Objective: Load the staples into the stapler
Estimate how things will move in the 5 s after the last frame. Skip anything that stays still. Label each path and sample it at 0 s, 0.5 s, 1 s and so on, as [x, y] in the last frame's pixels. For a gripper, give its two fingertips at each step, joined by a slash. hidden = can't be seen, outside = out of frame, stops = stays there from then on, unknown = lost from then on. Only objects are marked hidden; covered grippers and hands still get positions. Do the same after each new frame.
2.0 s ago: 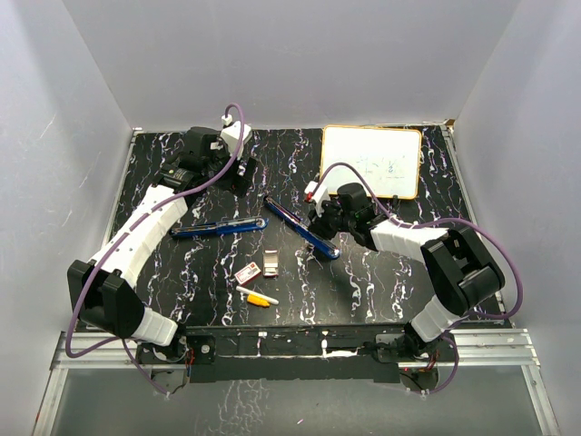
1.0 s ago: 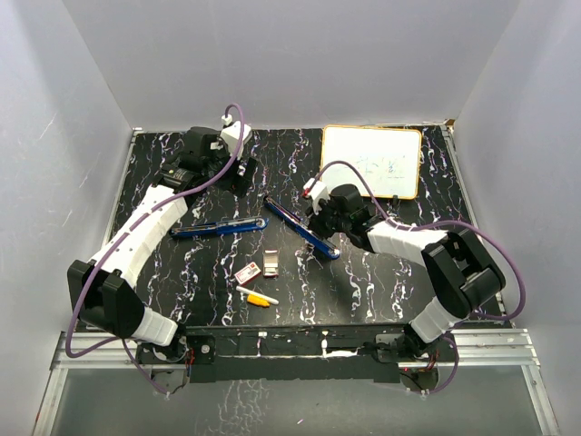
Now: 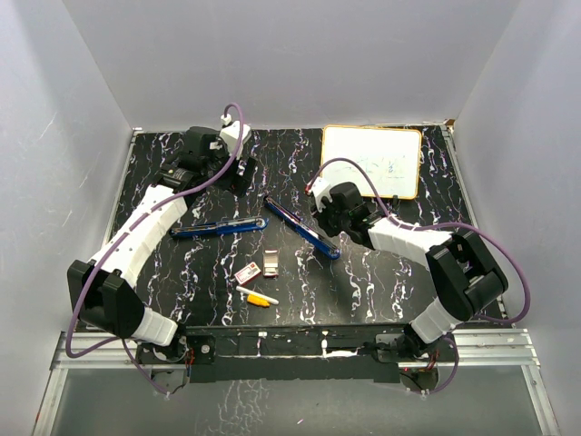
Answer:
robot's right gripper: [320, 225]/[323, 222] [319, 234]/[322, 231] [309, 234]/[312, 231] [301, 231]/[305, 228] stops

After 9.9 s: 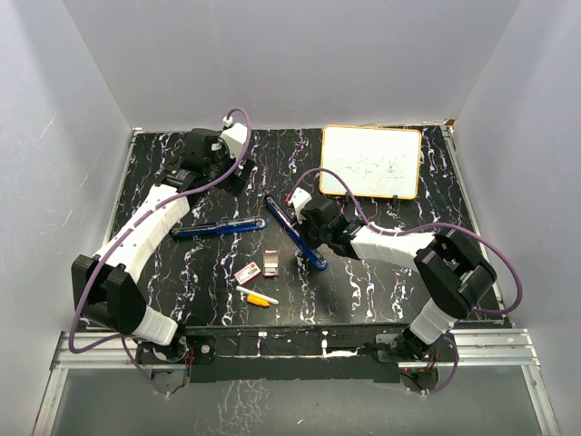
robot's right gripper: [302, 237]/[306, 233] [302, 238]/[306, 235] [302, 238]/[305, 235] [302, 241]/[310, 234] [304, 244]/[313, 235] [307, 229]/[317, 221] [308, 246]/[317, 242] [307, 246]/[314, 244] [306, 243]/[311, 242] stops

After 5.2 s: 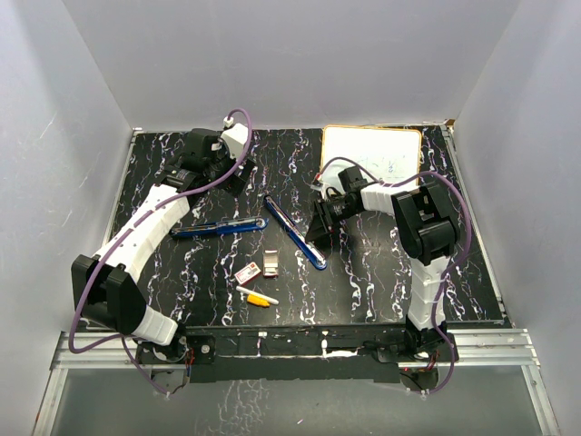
blue opened stapler: [296, 233] [296, 232] [297, 230] [299, 229] [303, 226] [307, 223] [310, 221] stops
silver staple strip: [310, 240] [310, 239] [311, 237] [312, 234] [315, 231] [319, 228] [322, 226] [326, 225] stops
robot's right gripper: [305, 240]/[308, 239] [305, 237]/[307, 236] [306, 233]/[308, 232] [306, 231]/[309, 230] [309, 227]/[311, 226] [312, 224]/[315, 223] [315, 221]/[319, 219] [317, 220]/[321, 219] [322, 218]/[325, 216] [333, 229]/[337, 227] [325, 232]/[328, 229]

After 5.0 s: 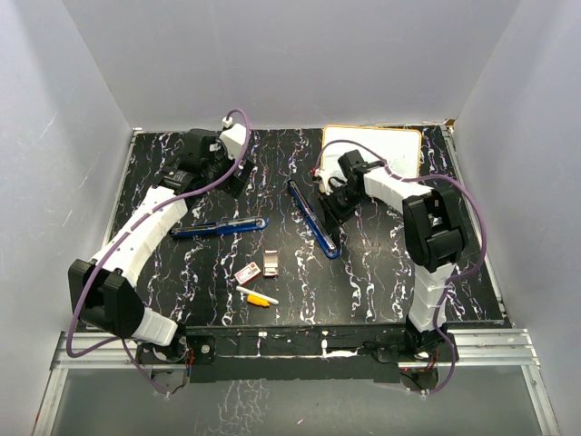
silver staple strip: [330, 225] [330, 225] [330, 225] [330, 225] [330, 225] [330, 225] [330, 226] [330, 226] [326, 211] [318, 191] [306, 171]
robot's left gripper: [216, 166]/[243, 182] [216, 166]/[243, 182] [216, 166]/[243, 183] [217, 166]/[243, 183] [217, 166]/[243, 183] [217, 166]/[243, 183] [216, 166]/[244, 183] [216, 166]/[245, 184] [221, 167]/[249, 184] [265, 157]/[285, 170] [292, 151]/[296, 158]
robot's right gripper: [326, 231]/[330, 229] [311, 230]/[316, 225] [328, 227]/[336, 214] [330, 232]/[336, 220] [332, 233]/[336, 224] [331, 230]/[333, 223] [332, 229]/[335, 223] [333, 228]/[334, 225] [332, 229]/[333, 226] [315, 185]/[317, 183] [307, 172]/[308, 170]

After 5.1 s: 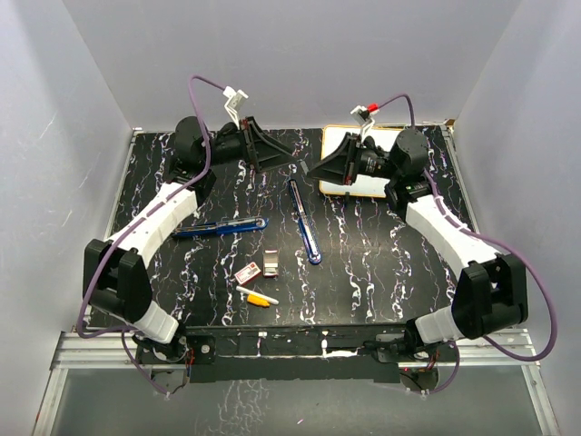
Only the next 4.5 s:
silver staple strip: [304, 167] [300, 166] [299, 166] [300, 166] [300, 166] [300, 166] [300, 167] [299, 169] [289, 173] [275, 178]
robot's left gripper: [292, 151]/[296, 157] [296, 148]/[296, 153] [301, 154]/[301, 158] [302, 157]/[302, 159] [302, 156]/[303, 158] [302, 157]/[303, 159] [302, 158]/[303, 159] [302, 159]/[303, 160] [292, 161]/[294, 162] [272, 169]/[275, 172]
robot's right gripper: [307, 171]/[307, 170] [302, 170]/[302, 169] [302, 169]/[301, 168] [301, 168]/[301, 167] [301, 168]/[301, 167] [301, 169]/[301, 168] [301, 169]/[301, 168] [301, 173]/[302, 169] [319, 188]/[327, 177] [336, 237]/[342, 227]

